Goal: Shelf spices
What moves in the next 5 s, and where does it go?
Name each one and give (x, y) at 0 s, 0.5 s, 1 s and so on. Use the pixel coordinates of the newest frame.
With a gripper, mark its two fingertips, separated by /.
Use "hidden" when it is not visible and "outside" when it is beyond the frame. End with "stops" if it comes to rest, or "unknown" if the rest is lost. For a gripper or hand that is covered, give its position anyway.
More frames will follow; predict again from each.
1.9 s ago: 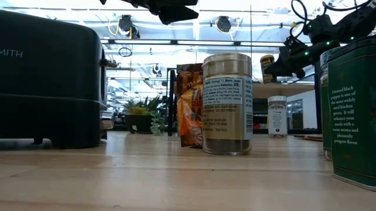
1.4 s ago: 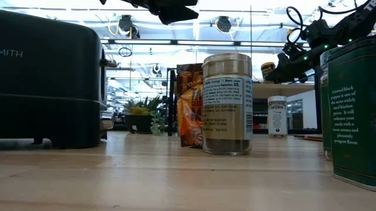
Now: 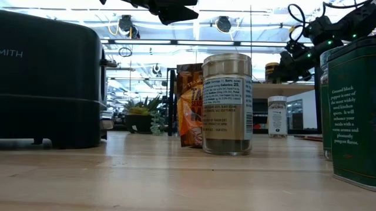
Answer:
orange taco seasoning packet: (200, 105) (200, 105) (200, 105) (200, 105) (200, 105) (200, 105) (200, 105) (200, 105) (200, 105) (204, 103) (207, 84)
robot's left gripper: (198, 16)/(197, 3) (198, 16)/(197, 3) (196, 21)/(194, 8) (194, 25)/(191, 12) (185, 32)/(176, 17) (187, 64)/(177, 51) (188, 73)/(180, 64) (187, 76)/(179, 67) (197, 89)/(192, 83) (194, 88)/(194, 87) (199, 61)/(199, 61)
robot's right gripper: (269, 77)/(275, 80) (274, 62)/(281, 66) (277, 51)/(283, 56) (288, 19)/(289, 30) outside/(294, 10) outside/(294, 13) outside/(296, 16) (297, 6)/(288, 26) (290, 13)/(281, 33) (283, 22)/(274, 41) (273, 25)/(263, 44)

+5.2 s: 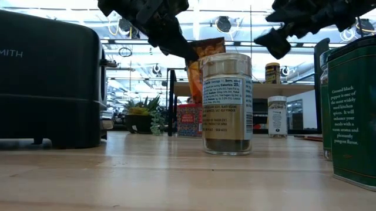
orange taco seasoning packet: (208, 72) (217, 47) (219, 41) (222, 34) (223, 30) (223, 32) (223, 33) (221, 33) (222, 27) (232, 12) (260, 0)
robot's left gripper: (197, 59)/(197, 59) (206, 36)/(206, 36) (210, 24)/(210, 24) (211, 21)/(211, 21) (210, 21)/(210, 21) (210, 22)/(210, 22) (210, 23)/(210, 23) (210, 23)/(210, 23) (211, 22)/(211, 17) outside (207, 5)/outside
robot's right gripper: (265, 21)/(254, 41) (243, 36)/(236, 53) (228, 29)/(223, 45) (223, 31)/(220, 44) (217, 30)/(214, 43) (212, 28)/(211, 33) (214, 34)/(214, 36) (214, 36)/(214, 37) (214, 30)/(213, 30) (225, 10)/(225, 11) outside

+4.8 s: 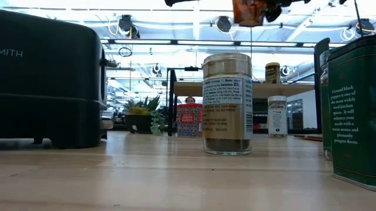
orange taco seasoning packet: (249, 0) (276, 0) (274, 0) (266, 15) (268, 30) (272, 43) (271, 46) (269, 42) (263, 37) (247, 41) (228, 47)
robot's left gripper: outside (206, 13)/(206, 1) (206, 16)/(205, 4) (205, 17)/(204, 5) (205, 19)/(203, 7) (204, 20)/(203, 8) (204, 21)/(203, 9) (204, 21)/(203, 9) (204, 21)/(202, 9) (203, 24)/(201, 13) (196, 38)/(193, 28)
robot's right gripper: outside outside (269, 0)/(269, 0) (259, 15)/(259, 15) (263, 31)/(263, 31) (267, 44)/(267, 44) (268, 47)/(268, 47) (265, 42)/(265, 43) (260, 38)/(260, 38) (240, 37)/(240, 37) (216, 41)/(216, 41)

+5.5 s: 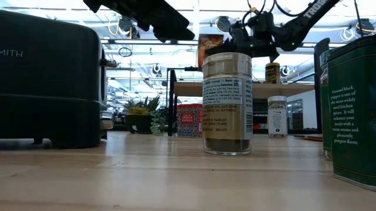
orange taco seasoning packet: (210, 53) (199, 57) (197, 63) (194, 67) stops
robot's right gripper: (206, 52)/(206, 52) (195, 55)/(195, 56) (194, 63)/(194, 63) (190, 66)/(190, 67) (190, 69)/(190, 69) (190, 72)/(190, 72) (190, 72)/(190, 74) (189, 69)/(191, 72) (189, 65)/(190, 69) (191, 56)/(192, 60) (196, 34)/(197, 38)

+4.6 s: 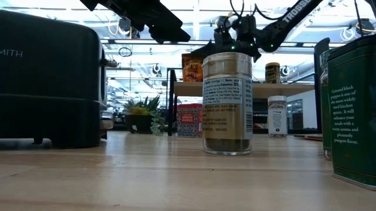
robot's right gripper: (192, 53)/(193, 57) (200, 21)/(200, 26) outside outside outside outside outside outside outside/(358, 20) outside/(363, 28) outside

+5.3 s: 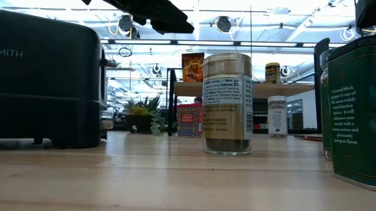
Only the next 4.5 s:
orange spice bottle with black cap: hidden (325, 110) (296, 111) (275, 111) (258, 111) (252, 110) (249, 110) (249, 111) (247, 110) (246, 110)
robot's left gripper: (194, 31)/(187, 22) (194, 32)/(186, 22) (196, 42)/(189, 33) (205, 44)/(200, 35) (202, 50)/(195, 40) (206, 65)/(201, 58) (223, 83)/(222, 77) (243, 84)/(245, 76) (244, 85)/(247, 74) (244, 99)/(247, 89)
robot's right gripper: outside (368, 113)/(360, 118) (315, 117)/(312, 118) (281, 112)/(279, 113) (275, 104)/(269, 110) (254, 92)/(250, 99) (266, 97)/(261, 105) (267, 98)/(262, 107) (260, 90)/(254, 99) (259, 91)/(254, 100)

